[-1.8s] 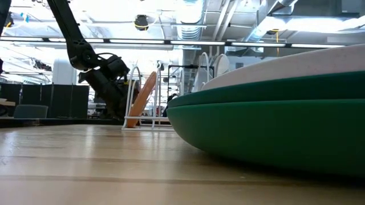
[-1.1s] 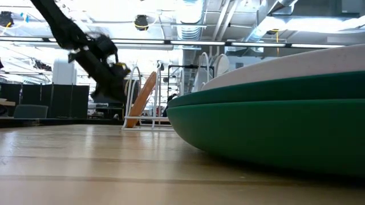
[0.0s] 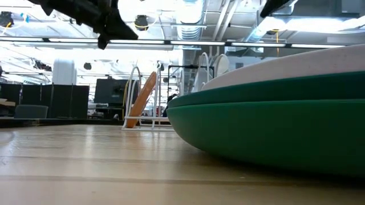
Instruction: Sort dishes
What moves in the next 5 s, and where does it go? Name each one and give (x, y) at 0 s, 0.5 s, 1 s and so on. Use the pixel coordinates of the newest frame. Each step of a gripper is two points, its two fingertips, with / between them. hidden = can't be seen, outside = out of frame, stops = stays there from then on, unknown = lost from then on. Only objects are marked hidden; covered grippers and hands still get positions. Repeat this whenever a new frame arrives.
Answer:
robot's left gripper: (137, 41)/(137, 40) (139, 30)/(139, 30) (133, 11)/(133, 11) outside (112, 16)/(111, 16) (107, 22)/(107, 21) stops
robot's right gripper: (264, 9)/(260, 15) (293, 29)/(287, 34) outside/(323, 10) (329, 13)/(319, 30) (336, 79)/(332, 83) (327, 86)/(328, 88) (324, 89)/(324, 89) (307, 89)/(310, 88) (313, 88)/(315, 89) (314, 90)/(317, 90) (298, 88)/(302, 88)

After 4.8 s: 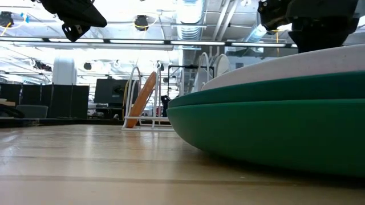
white plate: (322, 77) (322, 76) (321, 76) (320, 76) (310, 77) (294, 79) (291, 83) (298, 66) (304, 72) (305, 75) (309, 79)
robot's right gripper: (301, 89)/(304, 88) (290, 89)/(296, 89) (306, 117)/(308, 113) (302, 113)/(303, 111) (292, 93)/(292, 93) (282, 65)/(282, 65) (283, 69)/(284, 69) (276, 79)/(277, 79) (284, 81)/(285, 80) (325, 85)/(328, 82) (322, 101)/(323, 99)

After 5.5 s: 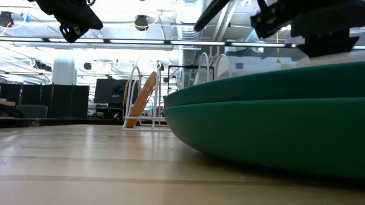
white plate: (314, 84) (312, 86) (311, 87) (311, 89) (311, 88) (311, 88) (311, 87) (310, 85) (307, 84) stops
robot's left gripper: (102, 26)/(102, 25) (102, 26)/(102, 25) (100, 25)/(100, 24) (100, 25)/(100, 24) (100, 25)/(100, 24) (100, 25)/(100, 24) (100, 24)/(99, 23) (99, 24)/(99, 24) (99, 24)/(99, 24) (137, 12)/(135, 6) (188, 70)/(193, 50)
robot's right gripper: (324, 93)/(324, 93) (314, 63)/(314, 63) (303, 92)/(304, 88) (306, 98)/(306, 97) (307, 91)/(307, 91) (308, 74)/(308, 74) (304, 104)/(305, 100) (305, 106)/(305, 105) (302, 71)/(302, 71) (302, 66)/(302, 66) (303, 66)/(303, 66)

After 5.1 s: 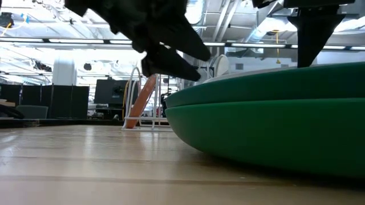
white plate: (305, 83) (305, 83) (308, 79) (282, 24) (240, 5) hidden hidden hidden hidden hidden hidden
pink plate: hidden hidden hidden (311, 80) (313, 86) stops
robot's left gripper: (196, 76)/(205, 57) (220, 91)/(234, 78) (221, 89)/(222, 89) (230, 39)/(230, 39) (218, 4)/(218, 4) outside outside outside outside outside outside
robot's right gripper: (304, 65)/(304, 65) (304, 66)/(304, 66) (304, 61)/(304, 61) outside outside outside outside outside outside outside outside

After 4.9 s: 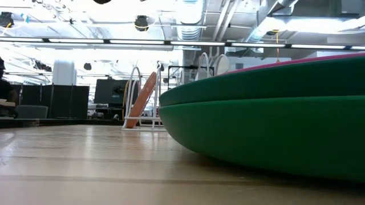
white plate: hidden hidden (167, 0) (162, 8) (158, 15) (157, 17) (155, 18) (154, 12) (151, 5) stops
robot's left gripper: outside outside outside (131, 1)/(131, 1) (128, 6)/(128, 6) (129, 8)/(129, 8) (129, 9)/(129, 9) outside outside outside outside

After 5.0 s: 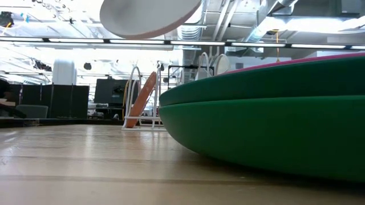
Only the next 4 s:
white plate: (152, 2) (153, 0) (144, 0) (145, 0) (158, 0) (167, 0) (172, 0) (181, 0) (179, 0)

